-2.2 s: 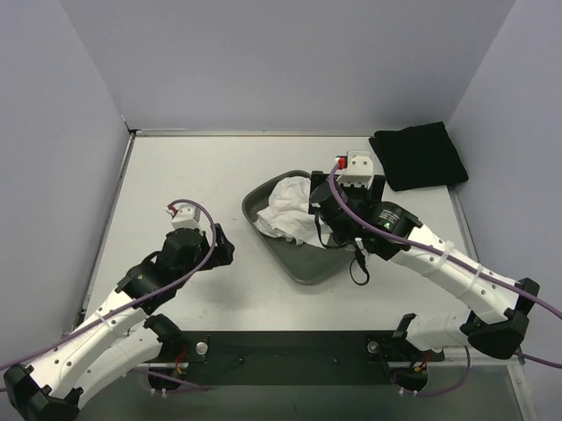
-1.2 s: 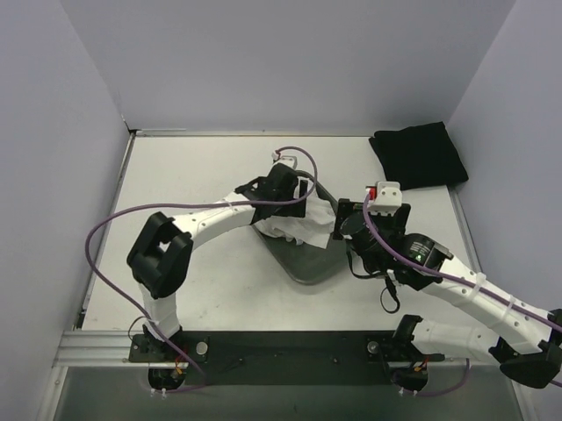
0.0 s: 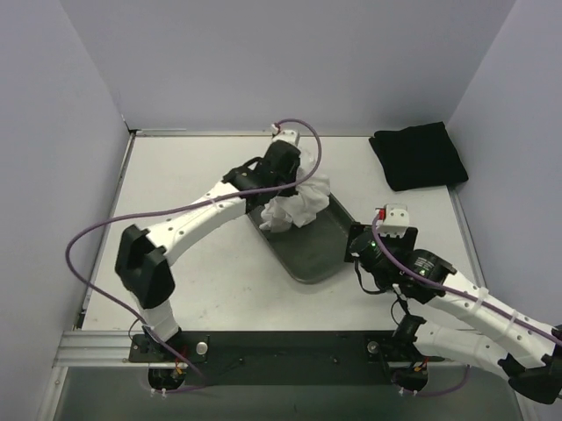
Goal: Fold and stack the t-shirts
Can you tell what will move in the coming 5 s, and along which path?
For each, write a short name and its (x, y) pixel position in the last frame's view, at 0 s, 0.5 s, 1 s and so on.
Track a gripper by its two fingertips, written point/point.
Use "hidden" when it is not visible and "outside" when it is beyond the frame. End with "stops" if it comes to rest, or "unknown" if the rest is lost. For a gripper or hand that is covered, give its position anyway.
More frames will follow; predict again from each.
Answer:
white printed t-shirt: (294, 195) (274, 183) (250, 186) (246, 193) (251, 198) (304, 228) (337, 247) (343, 251) stops
dark green plastic tray: (301, 227) (302, 227) (285, 209) (267, 188) (258, 174) (258, 174) (258, 174) (258, 174) (256, 173) (245, 172) (215, 169)
robot's left gripper: (290, 185)/(292, 185) (263, 168)/(266, 168) (227, 175)/(230, 176) (230, 185)/(233, 186) (234, 188)/(237, 189) (296, 212)/(299, 213) (332, 211)/(357, 222) (294, 166)/(320, 170) (319, 171)/(343, 172) (308, 195)/(331, 194) (258, 198)/(282, 193)
robot's right gripper: (353, 244)/(391, 247) (354, 273)/(389, 277) (337, 264)/(369, 267) (282, 235)/(312, 235) (286, 226)/(317, 226) (377, 202)/(415, 218) (380, 216)/(420, 229) (372, 221)/(411, 232) (366, 227)/(405, 236) (364, 228)/(403, 237) (354, 232)/(392, 239)

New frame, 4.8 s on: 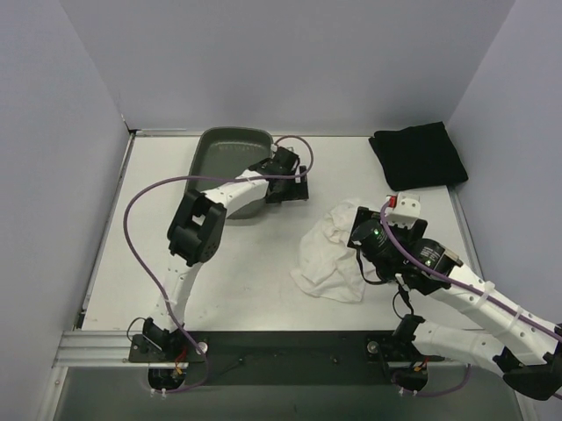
dark green plastic tray: (229, 173) (199, 164) (198, 164) (198, 164) (188, 163) (162, 164) (138, 164) (143, 163) (148, 162) stops
robot's left gripper: (281, 202)/(305, 199) (243, 193)/(267, 186) (273, 154)/(296, 150) (268, 162)/(290, 158) (246, 161)/(268, 156) (211, 159)/(233, 152) (190, 158)/(211, 149) (193, 134)/(216, 124) (227, 223)/(252, 220) (233, 240)/(257, 239) (236, 243)/(260, 242)
robot's right gripper: (359, 229)/(397, 238) (351, 233)/(390, 240) (349, 233)/(388, 239) (346, 232)/(385, 237) (344, 233)/(383, 238) (339, 235)/(377, 239) (334, 238)/(373, 240) (333, 237)/(372, 238) (356, 239)/(389, 243) (329, 233)/(354, 232) (318, 231)/(339, 229)

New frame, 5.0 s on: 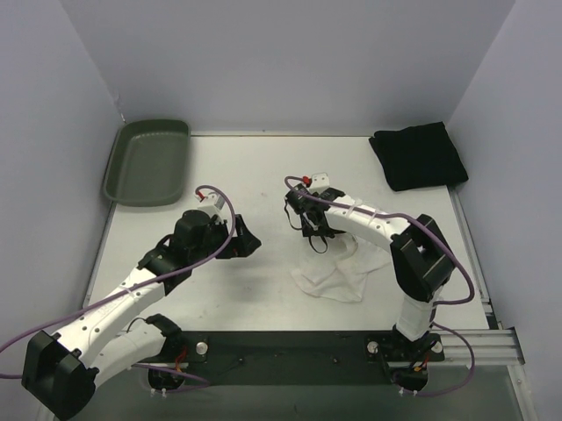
white printed t-shirt: (343, 251) (343, 251) (343, 251) (343, 251) (334, 239) (337, 227) (339, 227) (321, 228) (335, 283) (341, 288) (335, 275)
robot's left gripper: (236, 243)/(260, 242) (237, 244)/(260, 243) (237, 245)/(260, 244) (237, 246)/(260, 245) (237, 247)/(260, 246) (239, 248)/(262, 247) (244, 250)/(266, 249) (240, 199)/(263, 202) (231, 194)/(254, 198) (234, 201)/(257, 204) (230, 206)/(253, 210)
robot's right gripper: (318, 231)/(339, 229) (330, 222)/(350, 221) (339, 215)/(358, 215) (348, 219)/(350, 219) (335, 155)/(337, 155) (405, 161)/(408, 162) (408, 183)/(412, 184) (340, 162)/(343, 160) (386, 174)/(388, 171) (377, 139)/(380, 139) (339, 160)/(352, 163)

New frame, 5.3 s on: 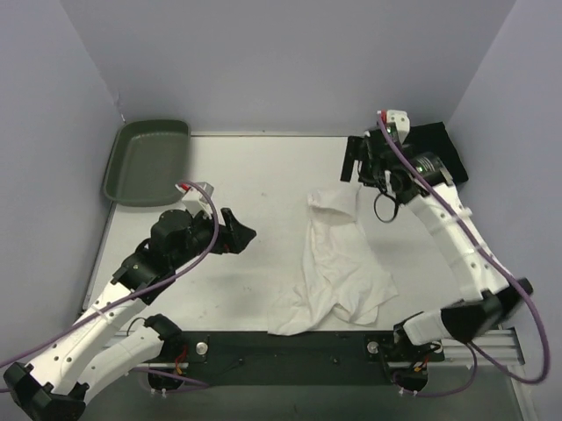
robot's left gripper: (232, 229)/(255, 231) (233, 259)/(255, 258) (237, 261)/(258, 260) (237, 262)/(258, 262) (237, 263)/(258, 263) (242, 272)/(261, 273) (252, 309)/(271, 315) (260, 301)/(279, 307) (269, 307)/(282, 312) (274, 315)/(278, 316) (269, 306)/(269, 306)
robot's right gripper: (348, 173)/(385, 179) (348, 288)/(374, 288) (352, 310)/(369, 312) (342, 311)/(359, 312) (346, 312)/(356, 313) (359, 307)/(362, 307) (364, 290)/(367, 290) (367, 290)/(370, 290) (372, 293)/(374, 293) (372, 294)/(375, 295) (372, 287)/(374, 288)

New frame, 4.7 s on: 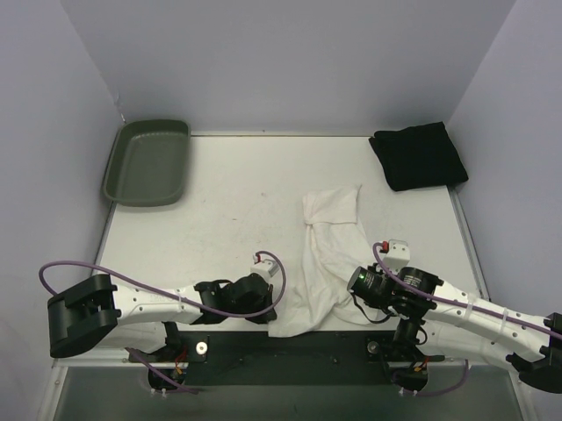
white printed t-shirt: (332, 268) (329, 258) (299, 229) (315, 225) (293, 239) (294, 266) (293, 240) (291, 218) stops
robot's left gripper: (276, 316)/(276, 316) (269, 266)/(269, 266) (202, 170)/(202, 170) (134, 133)/(134, 133) (92, 155)/(92, 155) (146, 151)/(146, 151) (188, 156)/(188, 156) (194, 148)/(202, 144) (185, 145)/(204, 131) (211, 208)/(235, 197) (212, 242)/(237, 234)
robot's right gripper: (372, 294)/(374, 295) (372, 258)/(374, 258) (420, 155)/(423, 157) (494, 144)/(496, 145) (497, 167)/(499, 166) (461, 156)/(463, 156) (394, 131)/(396, 132) (359, 109)/(365, 114) (355, 121)/(380, 137) (321, 211)/(352, 219) (328, 253)/(359, 260)

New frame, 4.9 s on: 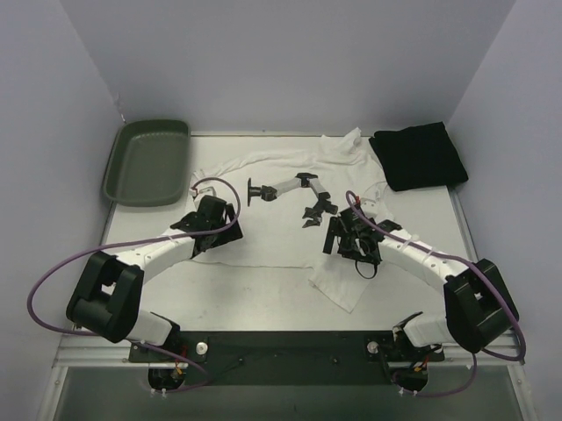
white printed t-shirt: (292, 213) (291, 217) (292, 228) (294, 238) stops
robot's left gripper: (212, 241)/(237, 232) (210, 251)/(236, 244) (218, 280)/(245, 274) (206, 276)/(235, 269) (213, 218)/(242, 209) (225, 210)/(251, 201) (207, 182)/(231, 171) (188, 201)/(210, 190) (193, 202)/(206, 196) (199, 201)/(201, 200) (199, 193)/(199, 193)
robot's right gripper: (328, 250)/(359, 258) (326, 265)/(356, 271) (325, 299)/(358, 304) (336, 285)/(373, 292) (319, 221)/(353, 229) (284, 230)/(314, 232) (267, 238)/(296, 237) (268, 245)/(297, 244) stops

